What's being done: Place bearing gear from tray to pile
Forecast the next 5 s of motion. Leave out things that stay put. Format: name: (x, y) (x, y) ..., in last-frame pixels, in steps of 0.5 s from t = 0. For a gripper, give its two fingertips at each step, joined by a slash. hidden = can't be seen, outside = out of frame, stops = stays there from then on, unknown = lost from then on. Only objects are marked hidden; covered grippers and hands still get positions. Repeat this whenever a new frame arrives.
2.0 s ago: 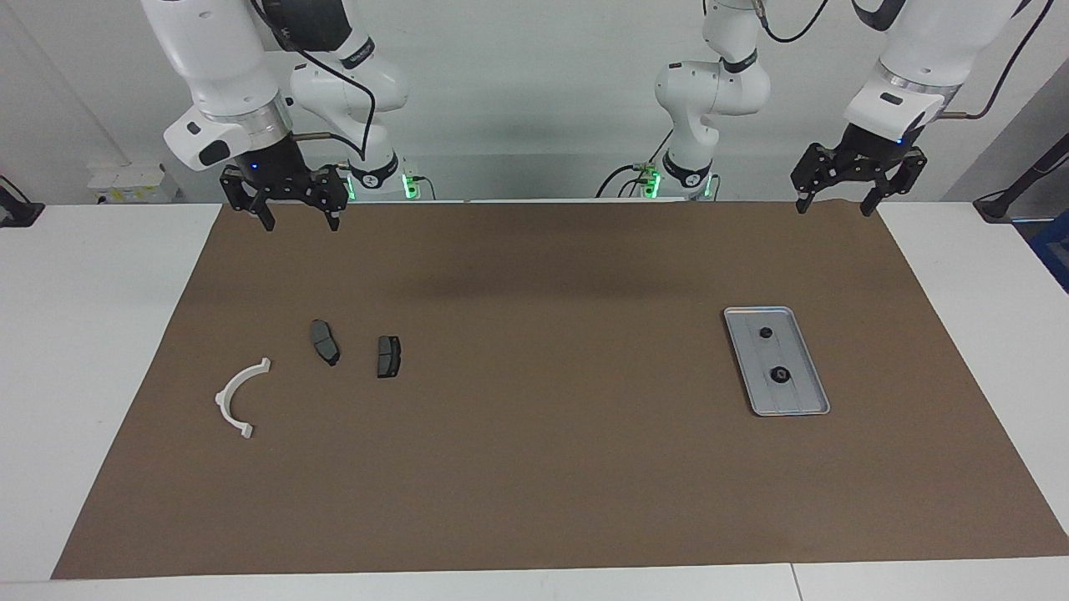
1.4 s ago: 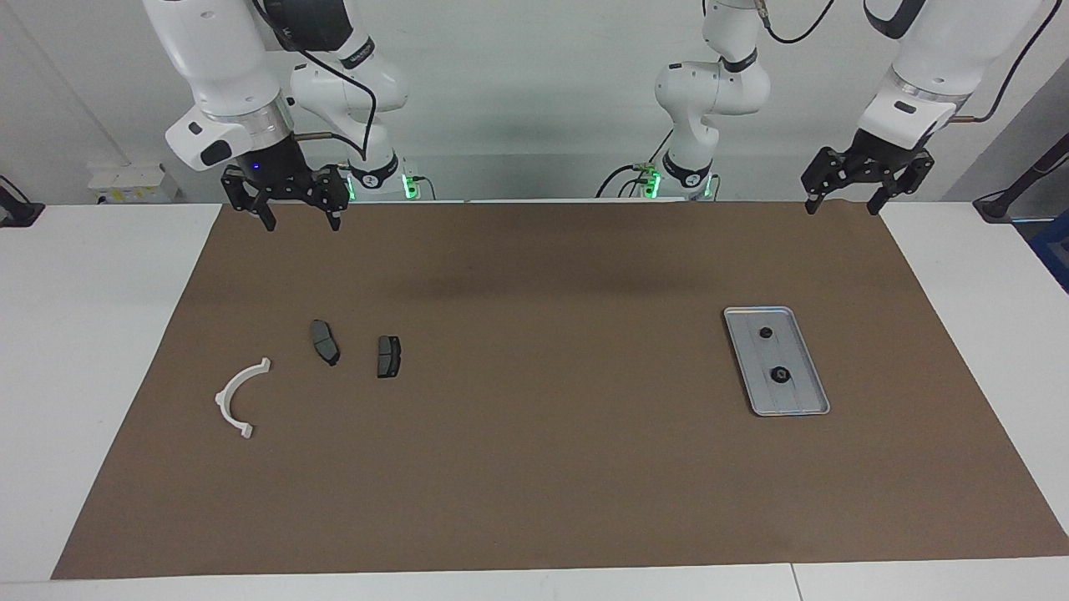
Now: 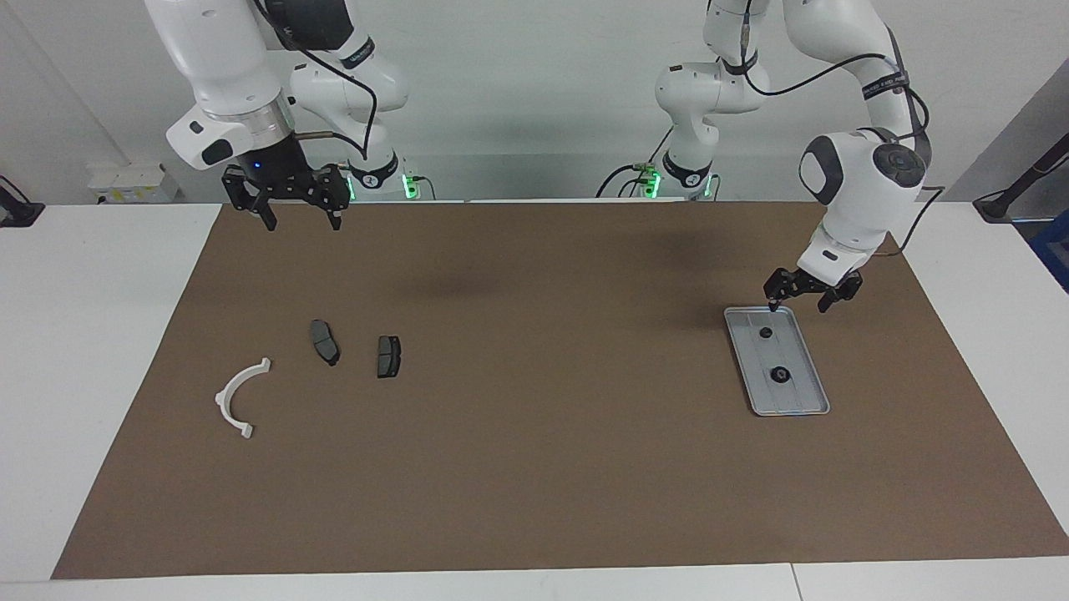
small black bearing gear: (765, 332) (765, 332) (765, 332) (765, 332) (765, 332) (765, 332) (772, 323) (687, 316) (568, 333) (568, 346) (568, 347)
robot's left gripper: (775, 309)/(820, 309) (764, 328)/(806, 327) (747, 327)/(787, 328) (745, 327)/(784, 328) (745, 330)/(784, 331) (755, 334)/(773, 335) (769, 329)/(780, 329) (672, 314)/(685, 313) (561, 336)/(573, 334) (563, 348)/(574, 346) (563, 349)/(574, 348)
robot's right gripper: (275, 226)/(335, 226) (276, 227)/(335, 227) (291, 281)/(347, 281) (307, 345)/(359, 345) stops

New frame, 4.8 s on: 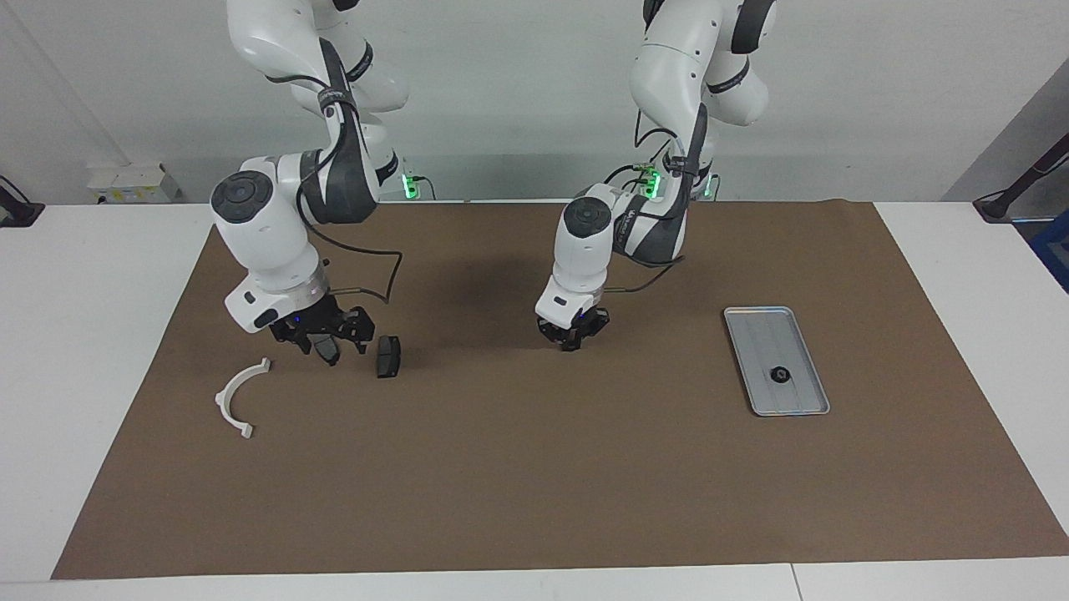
small black bearing gear: (568, 347) (569, 347) (570, 347) (570, 347) (570, 347) (570, 347) (570, 347) (572, 347) (528, 354) (467, 364) (346, 403)
large black bearing gear: (780, 374) (780, 374) (780, 374) (780, 374) (780, 374) (780, 374) (780, 374) (780, 374) (793, 361) (811, 343) (689, 325)
robot's left gripper: (563, 349)/(574, 347) (558, 349)/(590, 344) (677, 326)/(724, 320) (786, 344)/(834, 341) (782, 374)/(828, 371) (774, 370)/(818, 369) (762, 369)/(803, 369) (765, 372)/(798, 372) (770, 373)/(786, 373) (803, 343)/(821, 343) (693, 324)/(711, 322)
robot's right gripper: (310, 351)/(361, 351) (323, 349)/(374, 349) (416, 331)/(464, 338) (510, 324)/(554, 338) (547, 344)/(588, 359) (553, 341)/(594, 355) (551, 343)/(588, 356) (558, 346)/(585, 356) (567, 350)/(578, 354) (477, 363)/(490, 366) (318, 406)/(332, 405)

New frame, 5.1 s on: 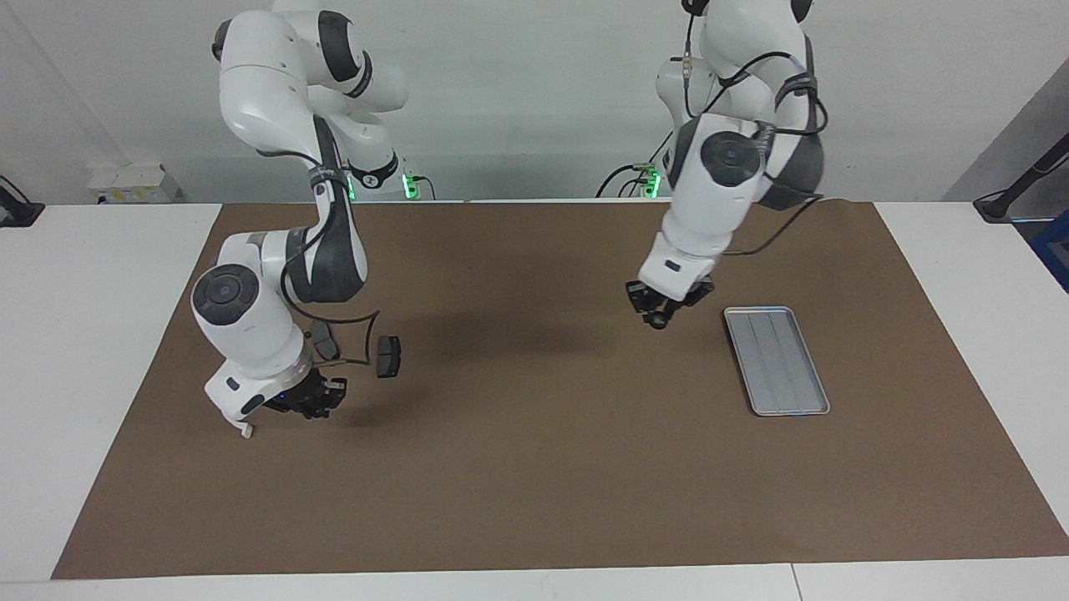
small black bearing gear: (317, 412) (331, 432) stops
large black bearing gear: (656, 321) (573, 323) (571, 335) (571, 341) stops
robot's left gripper: (648, 319)/(665, 317) (564, 325)/(580, 322) (563, 338)/(579, 334) (564, 344)/(579, 340) (561, 347)/(577, 344) (563, 349)/(578, 345) (559, 354)/(601, 345) (716, 351)/(767, 339) (885, 305)/(937, 290) (832, 228)/(887, 223) (836, 227)/(892, 224)
robot's right gripper: (311, 415)/(325, 414) (324, 435)/(337, 434) (320, 436)/(342, 434) (315, 418)/(367, 411) (360, 363)/(414, 363) (386, 352)/(439, 355) (392, 349)/(444, 356) (486, 330)/(531, 345) (554, 331)/(595, 349) (566, 337)/(607, 353) (556, 344)/(596, 361)

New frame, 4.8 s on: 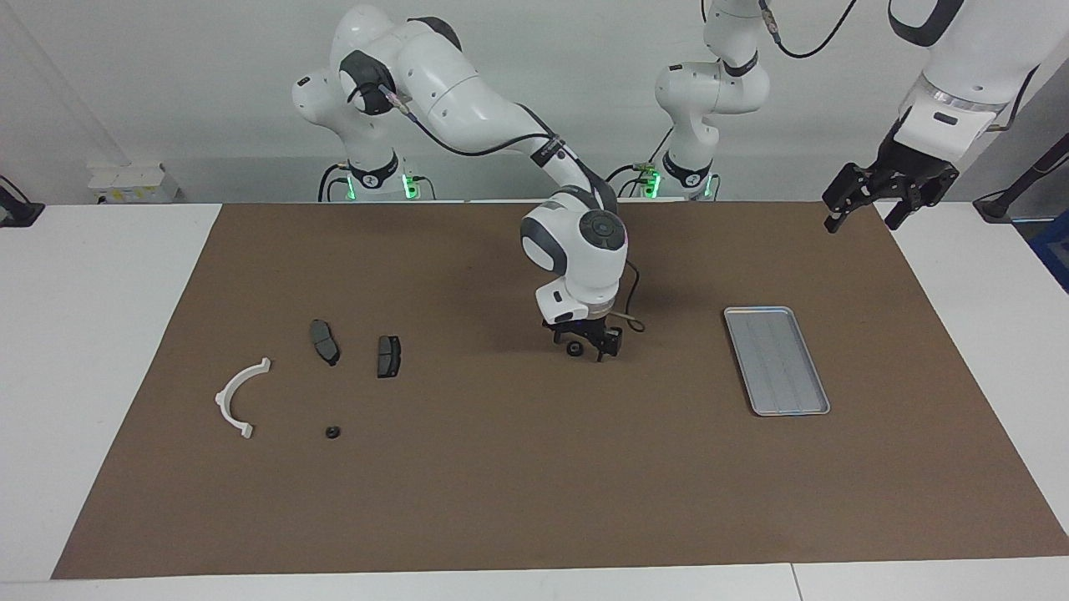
large black bearing gear: (575, 349) (575, 349) (575, 350) (491, 373) (419, 401) (389, 422) stops
robot's left gripper: (835, 228)/(891, 224) (830, 229)/(887, 226) (813, 226)/(870, 225) (810, 242)/(868, 241) (814, 251)/(872, 249) (816, 254)/(874, 252) (817, 254)/(875, 253) (816, 259)/(873, 257) (817, 259)/(873, 257) (814, 255)/(871, 253) (809, 244)/(865, 242)
robot's right gripper: (559, 342)/(599, 359) (562, 348)/(591, 360) (567, 353)/(582, 360) (495, 373)/(513, 378) (373, 413)/(393, 414) (380, 428)/(399, 428) (375, 427)/(403, 427) (357, 424)/(407, 424) (332, 424)/(382, 426) (294, 361)/(349, 364) (263, 239)/(325, 242)

